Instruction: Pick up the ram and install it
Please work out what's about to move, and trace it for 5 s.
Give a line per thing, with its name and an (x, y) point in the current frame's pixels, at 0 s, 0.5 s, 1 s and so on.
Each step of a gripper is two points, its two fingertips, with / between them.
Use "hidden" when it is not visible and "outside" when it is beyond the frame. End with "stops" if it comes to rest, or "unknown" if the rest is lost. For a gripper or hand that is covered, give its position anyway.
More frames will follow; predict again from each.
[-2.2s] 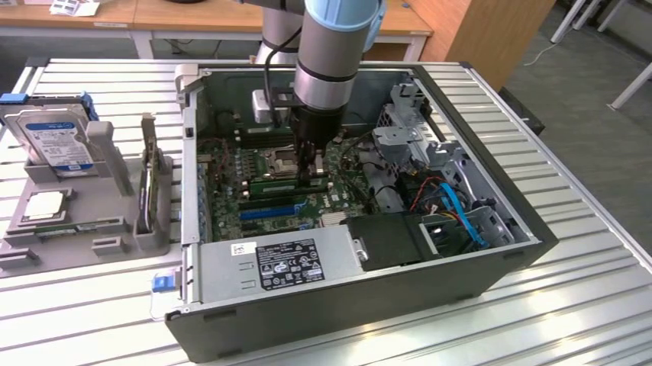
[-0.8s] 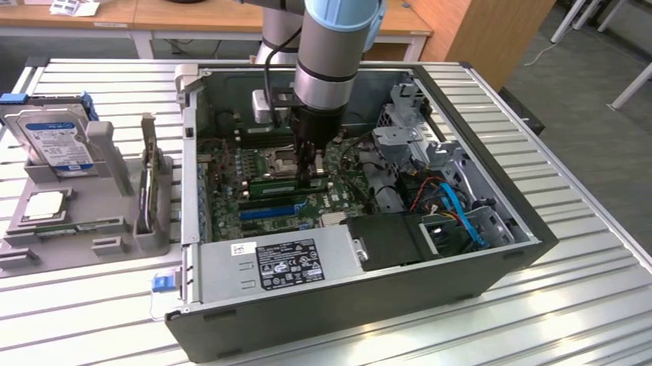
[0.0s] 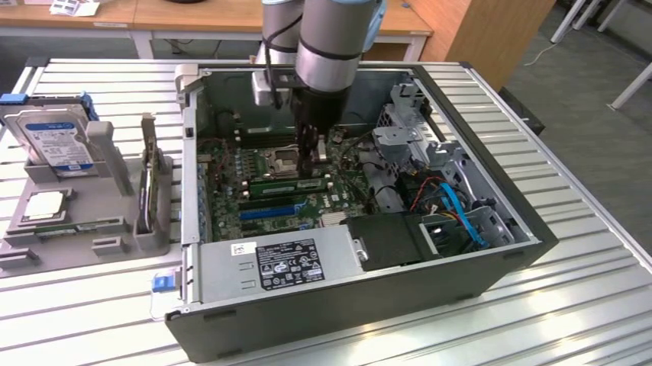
gripper: (303, 170)/(304, 174) (305, 160)/(306, 164) (306, 152)/(307, 156) (305, 150)/(308, 158) (304, 146)/(309, 161) (304, 146)/(309, 161) (305, 148)/(308, 159) (306, 153)/(306, 154) stops

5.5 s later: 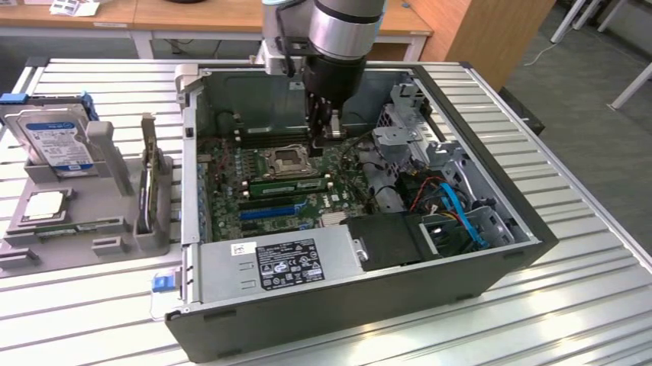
gripper: (312, 153)/(312, 153) (326, 153)/(326, 153) (333, 155)/(333, 155) (333, 159)/(333, 159) (326, 164)/(326, 164) (317, 168)/(317, 169) (312, 172)/(312, 172) (311, 174)/(311, 174) (311, 176)/(311, 176) stops

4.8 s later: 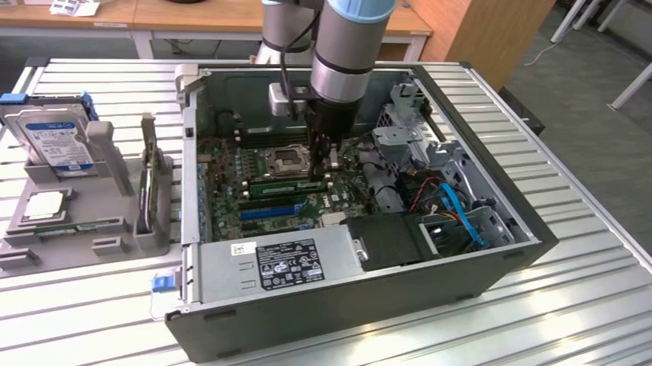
gripper: (315, 178)/(315, 178) (314, 181)/(314, 181) (313, 177)/(314, 177) (303, 176)/(303, 177) (291, 178)/(291, 179) (279, 181)/(279, 181) (265, 183)/(265, 183) (262, 182)/(262, 182) stops

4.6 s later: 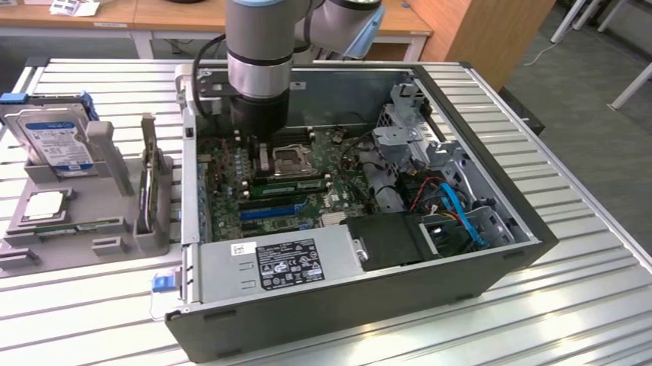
gripper: (259, 182)/(259, 182) (259, 185)/(259, 186) (259, 186)/(259, 187) (264, 181)/(264, 181) (277, 179)/(277, 179) (290, 178)/(290, 178) (300, 174)/(300, 175) (303, 165)/(303, 165) (306, 155)/(306, 155) (308, 144)/(308, 144) (312, 132)/(312, 133)

